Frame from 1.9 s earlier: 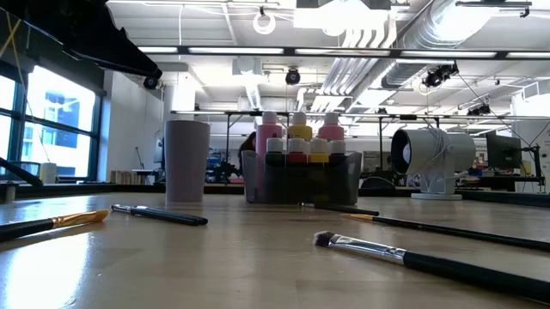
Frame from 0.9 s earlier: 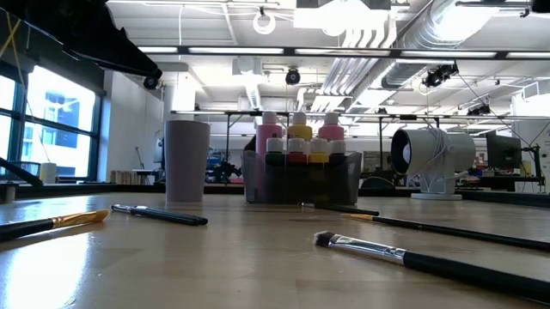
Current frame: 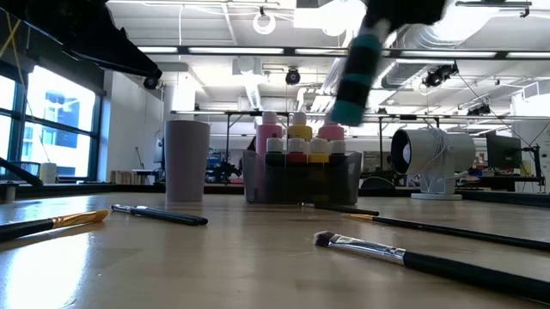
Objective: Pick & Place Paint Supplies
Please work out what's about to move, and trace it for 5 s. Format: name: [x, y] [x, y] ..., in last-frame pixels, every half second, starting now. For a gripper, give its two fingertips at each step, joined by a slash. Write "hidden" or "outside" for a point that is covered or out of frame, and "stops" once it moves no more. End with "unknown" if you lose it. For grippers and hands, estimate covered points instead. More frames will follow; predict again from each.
teal paint bottle: [361, 72] [285, 70] [271, 83] [279, 97] [284, 112] [285, 129] [288, 143] [290, 157] [290, 157] hidden hidden
robot's right gripper: [365, 30]/[369, 44] [285, 32]/[292, 42] [278, 57]/[285, 64] [286, 75]/[292, 80] [290, 85]/[297, 89] [291, 106]/[297, 108] [289, 125]/[296, 127] [289, 139]/[296, 140] [287, 138]/[294, 139] [284, 137]/[292, 138] [283, 130]/[293, 132]

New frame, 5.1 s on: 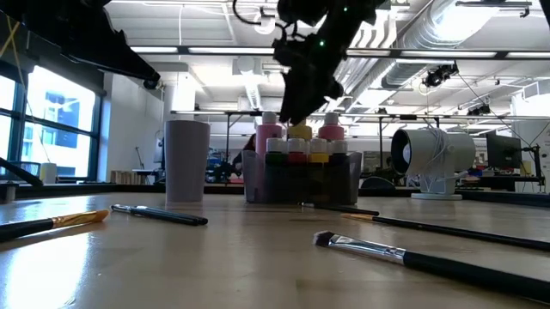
robot's left gripper: [160, 77]/[155, 73] [160, 77]/[154, 73] [158, 79]/[151, 72] [158, 79]/[152, 72] [158, 78]/[153, 70] [171, 51]/[167, 40] [185, 17]/[185, 17] [176, 15]/[176, 15] [138, 45]/[138, 45] [138, 49]/[138, 49] [136, 64]/[136, 64]
robot's right gripper: [284, 121]/[293, 125] [320, 47]/[322, 63] outside outside outside outside outside outside outside outside outside

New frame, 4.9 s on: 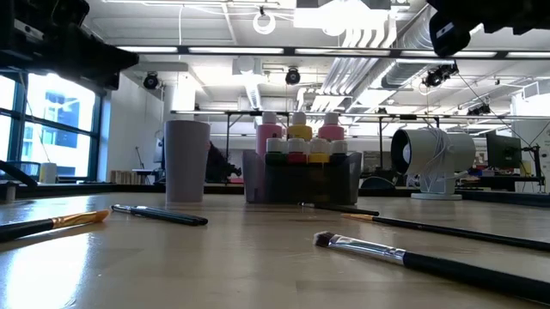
robot's left gripper: [137, 58]/[137, 58] [134, 67]/[134, 67] [127, 76]/[127, 76] stops
robot's right gripper: outside outside outside outside [410, 38]/[410, 38] [497, 58]/[497, 58] outside outside outside outside outside

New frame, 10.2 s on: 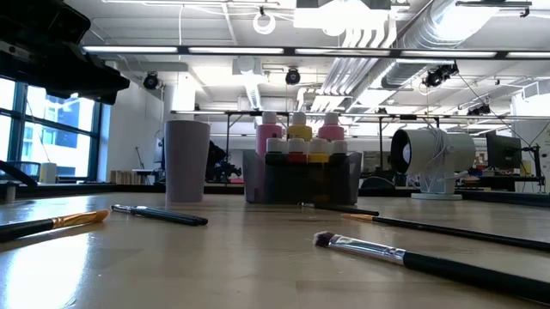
blue paint bottle: hidden hidden hidden hidden [341, 62] [310, 64] [268, 76] [266, 100] [264, 118] [263, 126] [265, 143]
robot's left gripper: [126, 84]/[126, 84] [126, 84]/[126, 84] [126, 84]/[126, 84] [126, 84]/[126, 84] [126, 85]/[126, 85] [126, 85]/[126, 85] [124, 91]/[124, 91] [123, 95]/[123, 95] stops
robot's right gripper: outside outside outside [431, 45]/[433, 59] [352, 28]/[355, 41] [322, 17]/[325, 29] [278, 50]/[283, 58] [273, 75]/[278, 82] [269, 95]/[274, 100] [267, 101]/[272, 105] [270, 121]/[275, 124]

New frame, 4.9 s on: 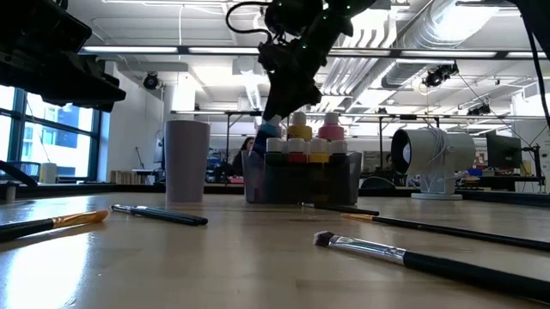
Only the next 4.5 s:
blue paint bottle: [265, 141] [265, 150] [265, 157] [261, 166] stops
robot's left gripper: [122, 96]/[122, 96] [122, 96]/[122, 96] [122, 96]/[122, 96] [122, 96]/[122, 96] [121, 101]/[121, 101] [120, 104]/[120, 104] [119, 105]/[119, 105] [119, 105]/[119, 105] [132, 104]/[132, 104] [134, 98]/[134, 98]
robot's right gripper: [269, 120]/[273, 123] [266, 128]/[271, 132] [264, 136]/[269, 139] [258, 132]/[265, 136] [269, 72]/[274, 82] [346, 13]/[346, 14] [357, 71]/[357, 71] [374, 55]/[374, 55] [369, 62]/[369, 62] [368, 59]/[368, 59]

